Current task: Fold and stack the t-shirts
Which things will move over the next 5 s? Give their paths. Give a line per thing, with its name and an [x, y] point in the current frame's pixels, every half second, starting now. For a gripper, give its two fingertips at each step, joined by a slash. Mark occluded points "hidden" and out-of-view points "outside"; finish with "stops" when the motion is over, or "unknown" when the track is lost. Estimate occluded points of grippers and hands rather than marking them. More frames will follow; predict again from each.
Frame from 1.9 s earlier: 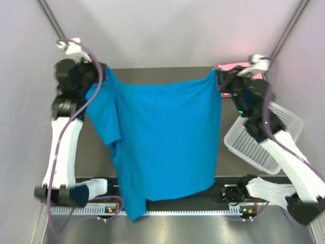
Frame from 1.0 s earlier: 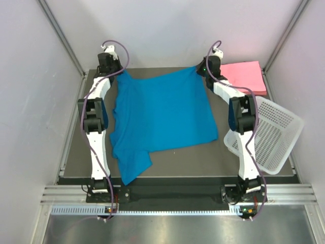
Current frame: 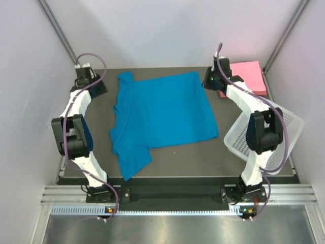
blue t-shirt: [159, 117] [159, 117] [159, 117] [158, 117] [157, 117] [156, 117] [156, 117] [156, 117] [153, 116] [147, 118] [147, 118]
robot's left gripper: [101, 93]/[107, 90] [109, 111]/[114, 108] [110, 112]/[115, 110] [110, 101]/[110, 101] [106, 96]/[106, 96] [96, 96]/[100, 95] [112, 120]/[116, 118] [107, 141]/[110, 138] [96, 144]/[99, 141] [91, 140]/[95, 136] [92, 126]/[97, 119]
robot's right gripper: [202, 85]/[205, 86] [202, 118]/[204, 118] [205, 118]/[207, 118] [206, 118]/[208, 118] [207, 121]/[208, 121] [207, 121]/[210, 121] [204, 125]/[206, 125] [204, 124]/[207, 124] [204, 122]/[208, 122] [199, 128]/[204, 127] [184, 114]/[190, 113]

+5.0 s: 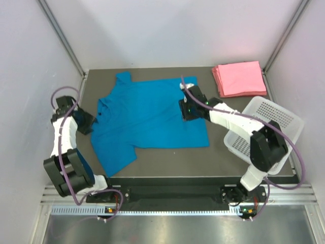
blue t-shirt: [147, 118] [147, 118] [147, 118] [147, 118] [147, 118] [147, 116] [146, 116] [146, 121] [146, 125] stops
robot's left gripper: [93, 130]/[97, 123] [93, 99]/[98, 93] [104, 82]/[108, 77] [118, 82]/[121, 78] [121, 75]/[121, 75] [118, 72]/[118, 72] [116, 72]/[116, 72] [113, 81]/[113, 81] [113, 103]/[113, 103] [107, 115]/[112, 112] [109, 104]/[116, 101]
robot's right gripper: [184, 117]/[190, 116] [195, 86]/[202, 87] [192, 80]/[198, 82] [191, 77]/[196, 80] [193, 76]/[195, 77] [196, 74]/[196, 74] [198, 70]/[198, 70] [200, 78]/[200, 78] [202, 93]/[202, 93] [200, 103]/[202, 104] [193, 93]/[197, 93]

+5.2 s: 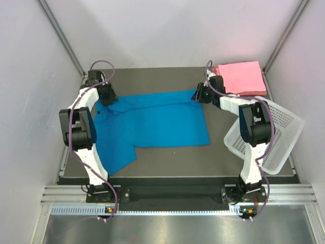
blue t-shirt: [146, 126] [146, 126] [146, 126] [146, 126] [146, 126] [146, 125] [148, 122] [149, 119] stops
robot's left gripper: [113, 103]/[118, 101] [114, 119]/[114, 119] [106, 110]/[111, 106] [95, 106]/[100, 101] [98, 106]/[103, 101] [102, 100]/[103, 99] [104, 94]/[104, 94] [105, 88]/[107, 85] [105, 95]/[109, 91] [124, 101]/[127, 99] [132, 109]/[135, 107]
robot's right gripper: [192, 98]/[196, 99] [190, 100]/[194, 100] [189, 97]/[193, 97] [190, 94]/[196, 95] [196, 93]/[201, 94] [194, 91]/[198, 92] [202, 90]/[202, 90] [205, 91]/[206, 92] [203, 91]/[208, 92] [178, 96]/[183, 96] [175, 93]/[181, 93]

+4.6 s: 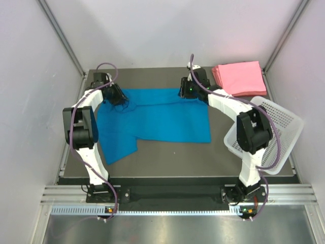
robot's left gripper: [125, 102]/[128, 100] [129, 106]/[133, 104] [113, 96]/[116, 94] [121, 95]/[125, 94] [127, 95]/[130, 94] [127, 96]/[128, 96] [121, 97]/[121, 97] [109, 107]/[109, 107] [98, 111]/[101, 109] [105, 99]/[110, 95] [112, 97]/[117, 93]
robot's right gripper: [179, 94]/[185, 94] [168, 94]/[173, 93] [157, 97]/[162, 97] [155, 101]/[161, 101] [156, 101]/[162, 100] [157, 100]/[163, 100] [157, 100]/[163, 100] [158, 103]/[163, 103] [155, 105]/[161, 105] [138, 109]/[143, 112] [130, 111]/[134, 114]

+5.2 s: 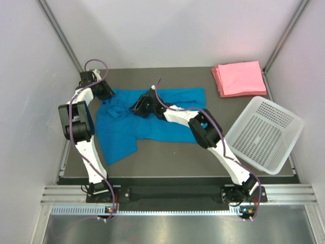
robot's left gripper: [113, 96]/[115, 95] [113, 94]/[113, 94] [103, 96]/[103, 96] [103, 97]/[106, 94] [109, 86]/[115, 85] [105, 83]/[112, 82] [108, 89]/[115, 89] [110, 89]/[113, 89] [108, 90]/[108, 90] [103, 90]/[103, 90] [101, 89]/[103, 87]
robot's right gripper: [129, 110]/[133, 114] [130, 112]/[131, 113] [131, 113]/[131, 113] [140, 112]/[144, 114] [176, 100]/[181, 100] [189, 94]/[195, 95] [198, 93]/[205, 94] [198, 91]/[204, 92] [202, 92]/[202, 92] [204, 91]/[204, 91] [205, 91]/[205, 91]

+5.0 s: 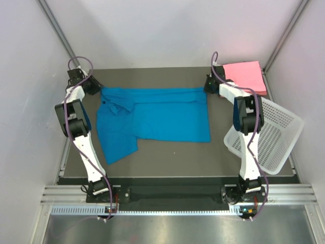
robot's left gripper: [101, 89]/[103, 87] [103, 86]/[106, 84] [106, 88]/[106, 88] [100, 93]/[104, 90] [109, 100]/[112, 97] [112, 102]/[116, 99] [114, 101]/[116, 99] [115, 99]/[115, 99] [113, 102]/[115, 100] [109, 100]/[111, 98] [113, 101]/[114, 99]
robot's right gripper: [205, 91]/[205, 91] [207, 90]/[207, 90] [210, 91]/[210, 91] [210, 88]/[215, 90] [170, 89]/[174, 90] [146, 106]/[152, 108] [132, 104]/[137, 106] [134, 106]/[138, 109] [136, 109]/[136, 109] [139, 110]/[139, 110] [140, 108]/[140, 108]

